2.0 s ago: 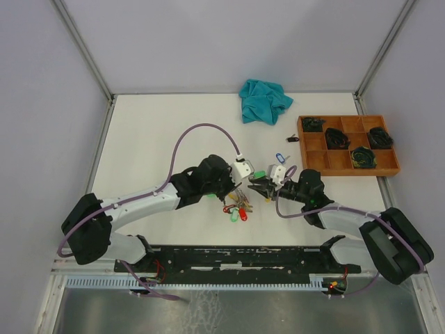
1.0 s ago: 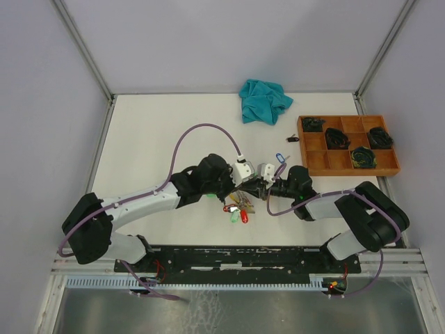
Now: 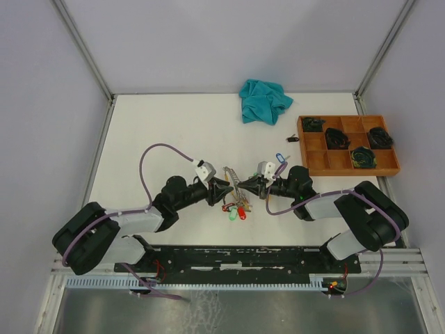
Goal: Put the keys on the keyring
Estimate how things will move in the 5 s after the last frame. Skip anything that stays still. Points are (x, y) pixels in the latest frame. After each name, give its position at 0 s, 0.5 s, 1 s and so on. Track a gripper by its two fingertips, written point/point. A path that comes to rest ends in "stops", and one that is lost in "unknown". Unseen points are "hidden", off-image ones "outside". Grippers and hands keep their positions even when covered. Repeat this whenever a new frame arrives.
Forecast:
keyring with bunch of tagged keys: (237, 197) (237, 197) (238, 199) (239, 200) (240, 202) (238, 202) (230, 199) (229, 199) (228, 197) stops
robot's left gripper: (230, 183)/(233, 187) (232, 182)/(235, 186) (235, 187)/(237, 190) (239, 187)/(240, 189) (241, 194)/(241, 194) (238, 192)/(238, 192) (229, 186)/(229, 186) stops
robot's right gripper: (238, 185)/(238, 185) (239, 186)/(239, 186) (240, 187)/(240, 187) (241, 188)/(241, 188) (241, 192)/(241, 192) (242, 193)/(243, 190) (253, 181)/(263, 171) (238, 183)/(248, 175) (229, 183)/(241, 177) (233, 185)/(245, 179) (249, 191)/(262, 184)

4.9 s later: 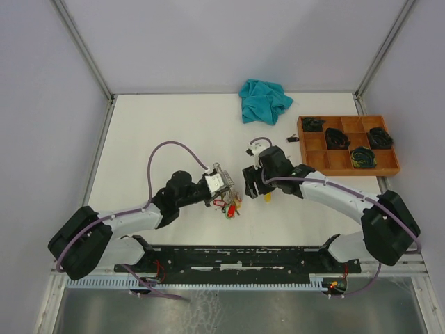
keyring with bunch of tagged keys: (227, 194) (227, 197) (227, 199) (229, 200) (231, 203) (231, 210) (229, 206) (228, 201) (226, 195) stops
robot's left gripper: (229, 188)/(229, 188) (229, 188)/(229, 188) (229, 189)/(229, 189) (231, 191)/(231, 191) (232, 196)/(232, 196) (232, 200)/(232, 200) (229, 196)/(229, 196) (228, 193)/(228, 193) (226, 185)/(226, 185) (225, 182)/(225, 182) (224, 181)/(224, 181)
robot's right gripper: (246, 192)/(259, 185) (259, 190)/(272, 185) (243, 186)/(254, 180) (237, 188)/(243, 182) (237, 189)/(241, 185) (235, 190)/(238, 188) (242, 189)/(247, 186) (256, 185)/(265, 181) (265, 192)/(275, 190) (267, 196)/(271, 195) (268, 190)/(268, 190)

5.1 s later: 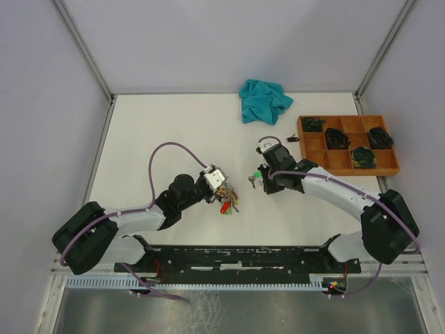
key with yellow tag: hidden (266, 199) (266, 199) (266, 200) (267, 199) hidden hidden hidden (277, 194) hidden hidden
robot's right gripper: (266, 189)/(266, 189) (267, 198)/(268, 198) (269, 200)/(278, 197) (265, 193)/(270, 191) (267, 191)/(267, 191) (283, 172)/(283, 172) (290, 183)/(290, 183) (274, 197)/(279, 198) (275, 187)/(291, 186) (271, 186)/(285, 184) (273, 198)/(287, 199)

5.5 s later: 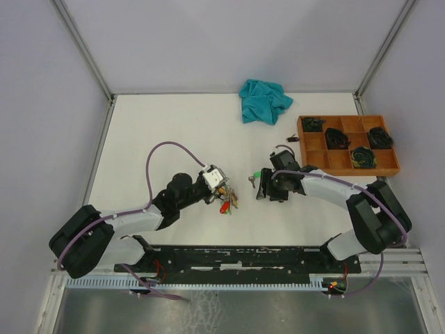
keyring with bunch of tagged keys: (224, 192) (224, 192) (224, 192) (224, 192) (224, 192) (224, 192) (224, 192) (224, 191) (225, 190) (228, 191) (235, 194)
key with yellow tag: hidden (280, 198) (281, 198) (281, 198) (281, 198) (281, 198) (280, 198) (280, 191) (280, 183) (275, 180) (265, 183)
robot's left gripper: (224, 183)/(224, 183) (224, 182)/(224, 182) (224, 182)/(224, 182) (225, 183)/(225, 183) (225, 183)/(225, 183) (225, 183)/(225, 183) (226, 184)/(226, 184) (226, 184)/(226, 184) (227, 184)/(227, 184) (229, 185)/(229, 185) (236, 191)/(236, 191)
robot's right gripper: (258, 197)/(271, 198) (267, 190)/(280, 189) (278, 192)/(284, 191) (278, 193)/(283, 193) (279, 196)/(282, 196) (282, 197)/(283, 197) (282, 198)/(283, 198) (283, 198)/(283, 198) (282, 188)/(282, 188) (278, 175)/(278, 175) (265, 181)/(265, 181)

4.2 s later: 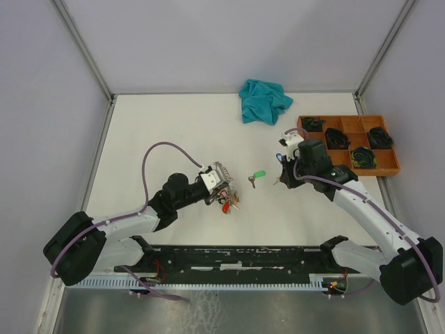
keyring with bunch of tagged keys: (225, 190) (231, 191) (236, 197) (237, 201) (235, 204) stops
key with yellow tag: (280, 180) (270, 180) (257, 189) (244, 196) (241, 199) (239, 200) (239, 200) stops
robot's left gripper: (228, 183)/(228, 183) (232, 186)/(232, 186) (237, 194)/(237, 194) (237, 195)/(237, 195) (235, 197)/(235, 197) stops
robot's right gripper: (281, 178)/(281, 178) (273, 175)/(273, 175) (257, 190)/(257, 190) (247, 198)/(247, 198) (243, 196)/(243, 196) stops

